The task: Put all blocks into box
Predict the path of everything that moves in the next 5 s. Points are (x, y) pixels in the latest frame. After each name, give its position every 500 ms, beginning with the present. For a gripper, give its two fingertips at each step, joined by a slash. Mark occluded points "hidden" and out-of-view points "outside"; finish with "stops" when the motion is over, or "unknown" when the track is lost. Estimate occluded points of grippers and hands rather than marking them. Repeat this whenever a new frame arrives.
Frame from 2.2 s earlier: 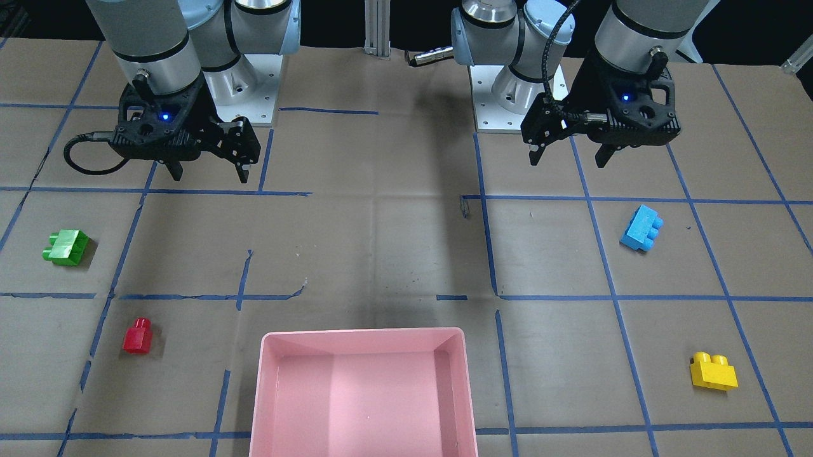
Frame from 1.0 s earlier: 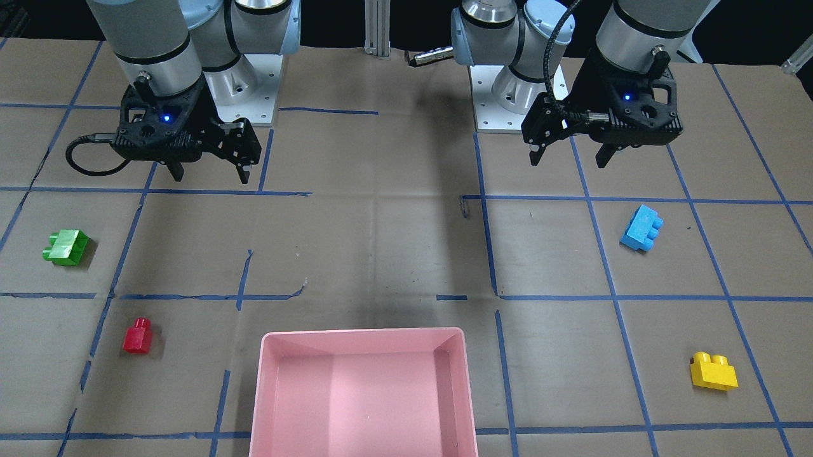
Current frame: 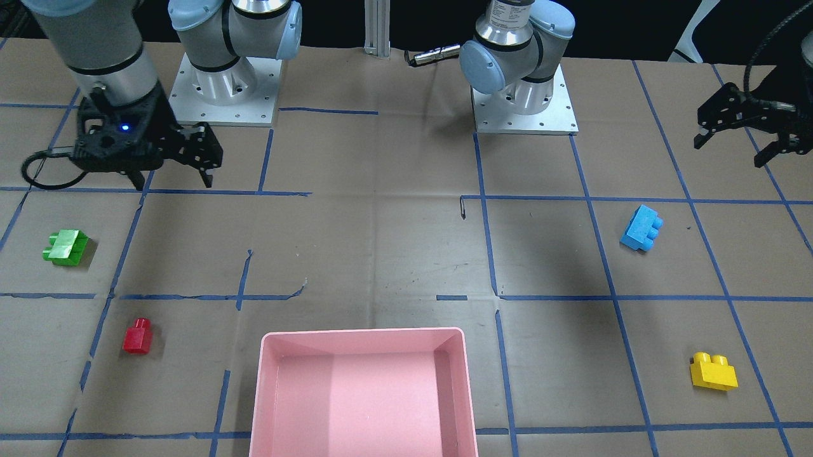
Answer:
green block: (66, 248) (66, 248) (66, 248) (66, 248) (66, 248) (66, 248) (65, 250) (59, 250) (53, 262) (49, 305) (119, 349)
blue block: (642, 228) (642, 228) (642, 228) (642, 228) (642, 228) (642, 229) (642, 231) (684, 228) (717, 237) (717, 277) (685, 302)
robot's left gripper: (749, 165)/(693, 148) (756, 174)/(706, 153) (717, 201)/(672, 184) (678, 226)/(639, 209) (664, 245)/(627, 226) (655, 245)/(621, 226) (650, 243)/(623, 227) (683, 246)/(656, 234) (741, 241)/(710, 234) (747, 282)/(713, 280) (707, 334)/(670, 337)
robot's right gripper: (206, 185)/(144, 187) (84, 190)/(20, 191) (41, 225)/outside (57, 254)/(5, 251) (68, 252)/(19, 248) (85, 250)/(39, 247) (87, 248)/(41, 245) (81, 248)/(49, 246) (60, 249)/(28, 246) (43, 289)/(0, 294) (186, 369)/(142, 381)

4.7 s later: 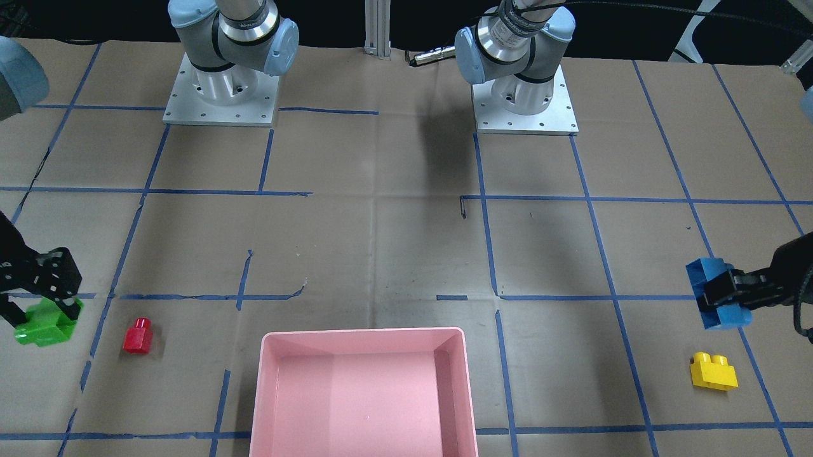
green block: (47, 322) (169, 368) (292, 414) (376, 446) stops
blue block: (718, 293) (661, 308) (605, 323) (535, 341) (436, 368) (390, 393) (387, 400) (390, 397) stops
red block: (138, 336) (138, 336) (138, 336) (138, 336) (138, 336) (138, 336) (138, 336) (138, 336) (138, 336) (120, 343) (90, 353)
robot's left gripper: (734, 307)/(699, 307) (678, 341)/(640, 346) (626, 341)/(587, 347) (563, 342)/(524, 349) (455, 363)/(418, 375) (410, 396)/(374, 408) (420, 395)/(364, 413) (501, 359)/(438, 373) (594, 293)/(530, 297) (719, 275)/(658, 270) (795, 323)/(735, 294)
robot's right gripper: (82, 320)/(37, 330) (268, 397)/(227, 408) (363, 416)/(320, 422) (356, 412)/(297, 420) (204, 410)/(137, 419) (124, 396)/(60, 402) (155, 350)/(101, 354) (162, 334)/(109, 337) (163, 334)/(112, 336) (150, 336)/(130, 337) (112, 349)/(89, 350)

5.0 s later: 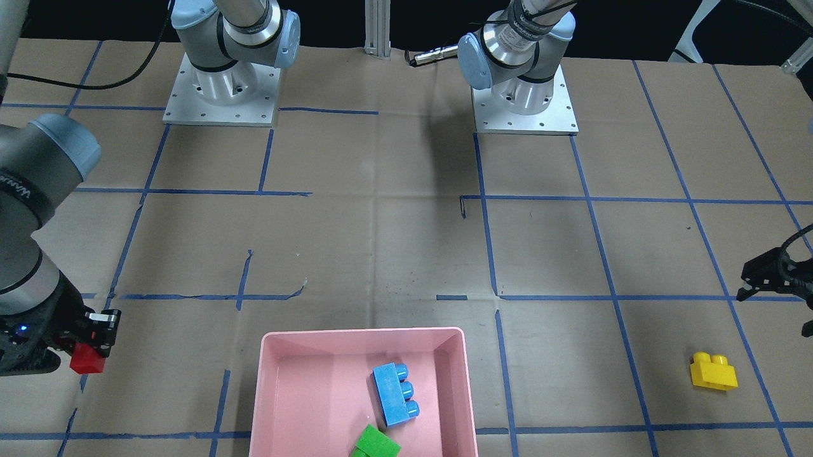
red block: (88, 354) (215, 401) (314, 429) (349, 417) (358, 408) (351, 401) stops
yellow block: (713, 372) (713, 372) (713, 372) (713, 372) (712, 370) (711, 367) (725, 362) (740, 358) (755, 353) (759, 344) (684, 354)
robot's left gripper: (797, 327)/(738, 296) (779, 358)/(743, 306) (747, 370)/(728, 321) (739, 384)/(721, 338) (720, 383)/(703, 339) (714, 381)/(698, 337) (715, 381)/(701, 342) (724, 382)/(712, 352) (761, 374)/(743, 342) (774, 357)/(740, 325) (705, 360)/(662, 337)
robot's right gripper: (110, 351)/(86, 353) (190, 392)/(163, 395) (351, 431)/(327, 431) (394, 427)/(356, 424) (396, 419)/(337, 416) (332, 344)/(262, 350) (265, 203)/(200, 203) (249, 166)/(189, 166) (245, 171)/(183, 172) (246, 178)/(185, 179) (243, 191)/(179, 191)

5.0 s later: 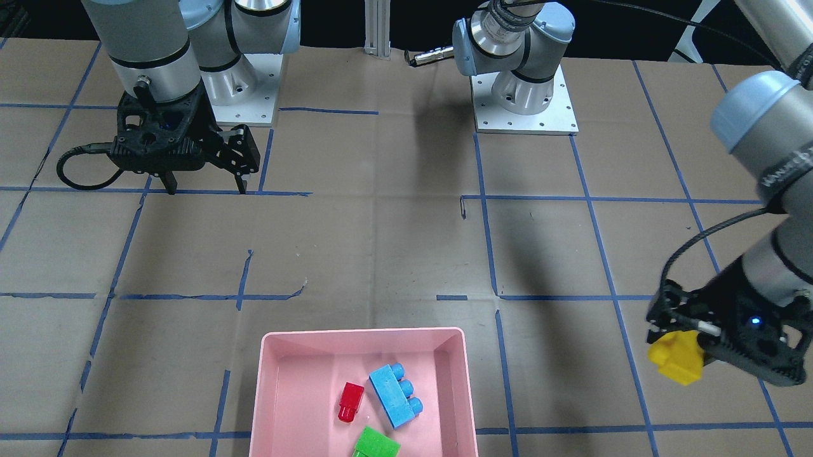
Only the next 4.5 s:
yellow block: (677, 355) (522, 363) (472, 375) (423, 388) (389, 396) stops
robot's left gripper: (694, 360)/(652, 339) (533, 358)/(491, 353) (430, 377)/(392, 379) (417, 383)/(367, 389) (456, 361)/(394, 369) (560, 272)/(497, 274) (590, 194)/(532, 192) (592, 181)/(534, 179) (605, 183)/(546, 184) (605, 183)/(546, 185)

